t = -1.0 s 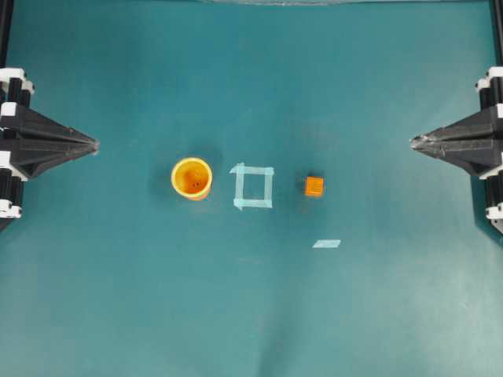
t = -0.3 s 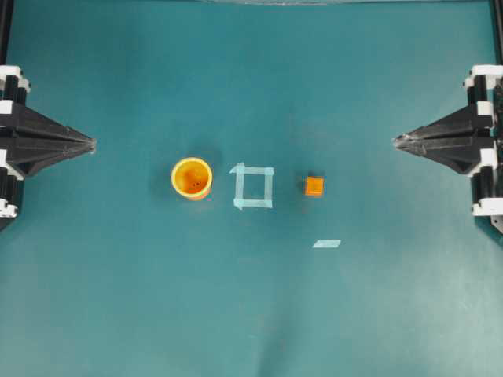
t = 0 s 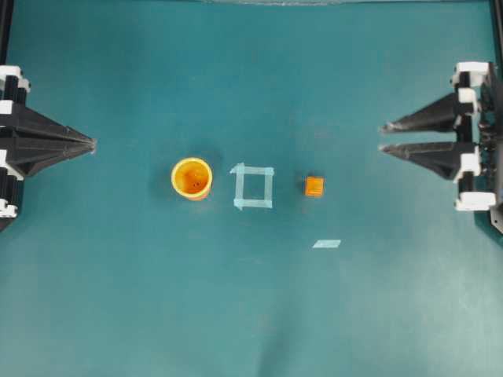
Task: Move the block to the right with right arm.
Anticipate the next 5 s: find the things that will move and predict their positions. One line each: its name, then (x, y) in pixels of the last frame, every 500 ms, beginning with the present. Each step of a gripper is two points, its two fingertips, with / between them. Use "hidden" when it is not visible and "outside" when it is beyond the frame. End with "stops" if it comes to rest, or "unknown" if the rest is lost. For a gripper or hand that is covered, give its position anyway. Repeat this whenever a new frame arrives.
orange block: (314, 186) (314, 186) (314, 186) (314, 186) (314, 186) (313, 187) (314, 187) (339, 180) (383, 176) (439, 174) (473, 177)
robot's right gripper: (389, 164)/(387, 117) (340, 165)/(343, 111) (307, 182)/(311, 134) (309, 202)/(311, 157) (310, 206)/(313, 162) (309, 202)/(311, 168) (303, 206)/(304, 169) (328, 201)/(328, 162) (377, 197)/(376, 156) (441, 195)/(438, 153) (472, 197)/(471, 157)

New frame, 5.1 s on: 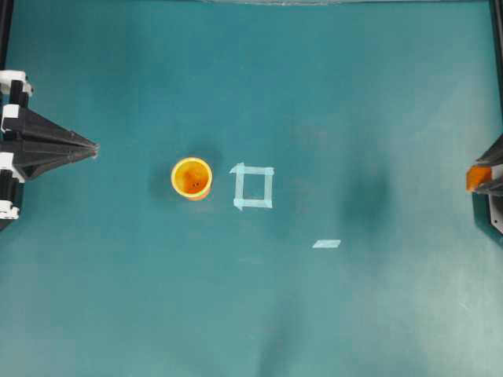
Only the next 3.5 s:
orange block: (479, 177) (497, 178) (499, 179) (499, 179) (499, 179) (498, 177) (496, 173) (496, 173)
robot's right gripper: (480, 197)/(478, 156) (500, 197)/(498, 156) (501, 198)/(499, 157) (501, 198)/(500, 157) (501, 198)/(500, 157) (501, 194)/(500, 153) stops

